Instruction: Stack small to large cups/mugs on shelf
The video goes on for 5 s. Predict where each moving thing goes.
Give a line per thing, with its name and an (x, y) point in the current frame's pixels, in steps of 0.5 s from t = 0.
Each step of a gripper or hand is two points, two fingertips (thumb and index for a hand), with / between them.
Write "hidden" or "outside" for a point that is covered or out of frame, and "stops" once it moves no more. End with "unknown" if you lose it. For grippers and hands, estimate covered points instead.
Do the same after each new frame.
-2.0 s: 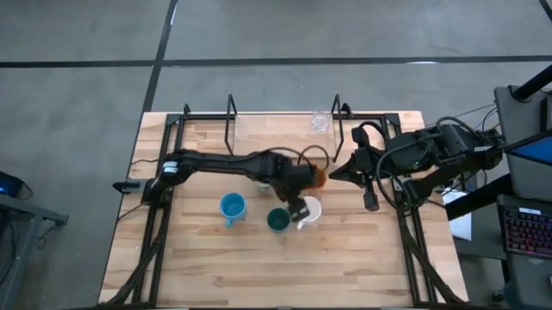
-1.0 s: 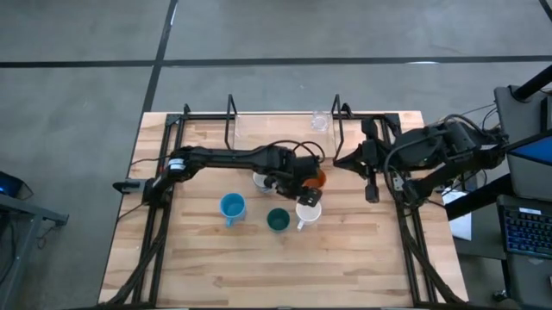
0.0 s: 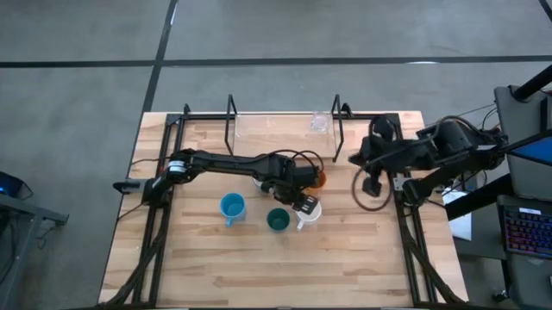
orange mug: (314, 179) (314, 179) (312, 179) (310, 179) (307, 179) (303, 177) stops
robot's left gripper: (293, 205)/(300, 208) (296, 201)/(300, 208) (278, 192)/(280, 200) (277, 192)/(278, 201) (274, 194)/(275, 202) (273, 192)/(274, 201) (283, 185)/(278, 193) (282, 202)/(284, 209) (289, 202)/(295, 207) (284, 205)/(290, 209) (282, 199)/(288, 203)
robot's right gripper: (349, 161)/(349, 160) (374, 214)/(373, 210) (350, 220)/(350, 220) (337, 221)/(337, 221) (316, 220)/(316, 220) (314, 200)/(314, 200) (326, 168)/(326, 168) (332, 170)/(332, 170) stops

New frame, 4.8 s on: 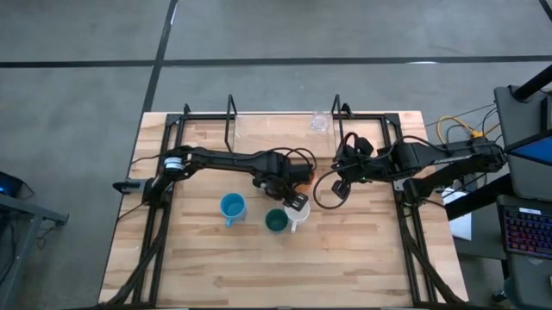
plain white mug: (298, 210) (298, 210) (296, 209) (291, 209) stops
dark green cup: (276, 220) (276, 220) (276, 220) (272, 221) (271, 220) (268, 220) stops
robot's left gripper: (282, 200)/(288, 204) (282, 198)/(288, 202) (287, 199)/(288, 200) (280, 197)/(280, 197) stops

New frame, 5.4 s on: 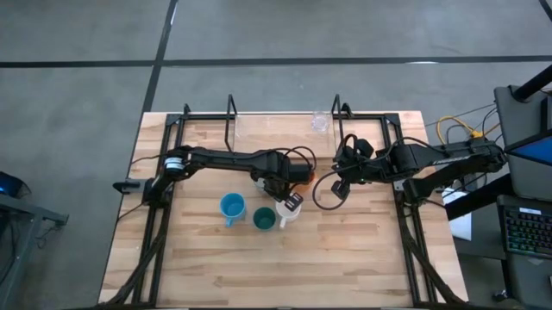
plain white mug: (288, 208) (289, 209) (288, 210) (287, 211) (286, 200) (273, 164) (252, 138) (241, 133) (245, 129) (247, 124) (247, 121)
robot's left gripper: (280, 197)/(280, 197) (279, 197)/(284, 201) (278, 198)/(284, 203) (278, 200)/(278, 200) (272, 191)/(272, 191) (264, 150)/(264, 150) (245, 119)/(245, 119) (236, 121)/(236, 121) (245, 116)/(245, 116) (240, 114)/(240, 114) (241, 107)/(241, 107)
robot's right gripper: (332, 168)/(332, 168) (332, 168)/(332, 168) (332, 168)/(332, 168) (332, 168)/(332, 168) (332, 168)/(332, 168) (332, 168)/(332, 168) (332, 169)/(332, 169) (324, 169)/(324, 169) (324, 168)/(324, 168) (324, 168)/(324, 168) (317, 172)/(317, 172)

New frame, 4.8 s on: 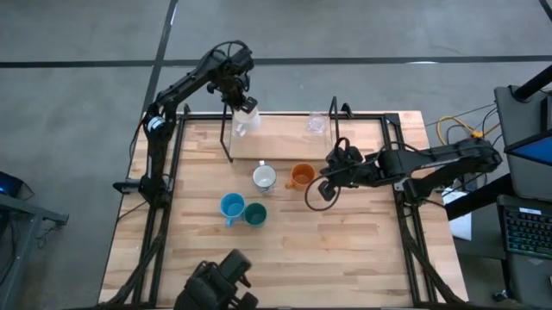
hand: outside outside outside outside (217, 299)/(212, 289) (219, 297)/(213, 288) (220, 295)/(215, 287) (220, 287)/(209, 278) (220, 279)/(204, 273) outside outside
robot's left gripper: (238, 109)/(238, 109) (240, 114)/(240, 114) (243, 117)/(243, 117) (241, 113)/(241, 113) (246, 109)/(246, 109) (248, 109)/(248, 109) (249, 111)/(249, 111) (249, 111)/(250, 112) (249, 105)/(250, 111) (252, 93)/(254, 100) (253, 103)/(256, 112)

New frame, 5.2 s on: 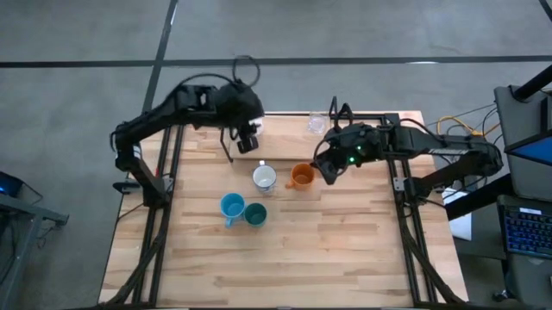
robot's left gripper: (257, 116)/(259, 124) (244, 149)/(244, 157) (234, 174)/(233, 182) (215, 171)/(213, 179) (205, 177)/(203, 185) (208, 183)/(208, 190) (215, 197)/(215, 204) (211, 185)/(212, 191) (210, 188)/(212, 194) (205, 197)/(205, 207) (204, 195)/(205, 206)
robot's right gripper: (310, 166)/(313, 161) (305, 196)/(306, 192) (328, 196)/(327, 191) (314, 185)/(314, 179) (299, 187)/(298, 182) (311, 183)/(311, 178) (326, 188)/(326, 184) (308, 190)/(309, 185) (309, 197)/(312, 181) (317, 196)/(316, 180) (312, 195)/(308, 178)

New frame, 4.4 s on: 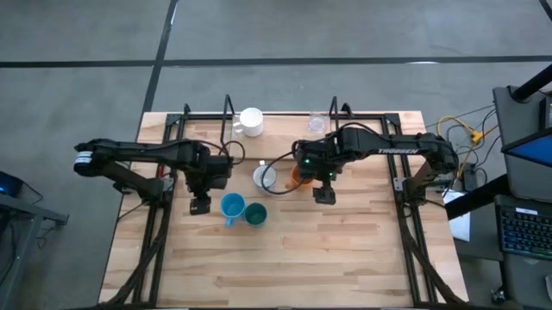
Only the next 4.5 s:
robot's left gripper: (205, 197)/(205, 207) (204, 196)/(205, 207) (198, 186)/(199, 197) (212, 174)/(208, 186) (213, 185)/(208, 196) (197, 167)/(196, 180) (187, 164)/(188, 177) (188, 164)/(189, 176) stops
robot's right gripper: (314, 196)/(314, 179) (316, 196)/(313, 179) (310, 191)/(306, 176) (309, 196)/(306, 181) (310, 188)/(304, 171) (278, 179)/(273, 167) (245, 154)/(242, 140) (226, 134)/(218, 125) (229, 148)/(222, 139) (242, 163)/(241, 152)

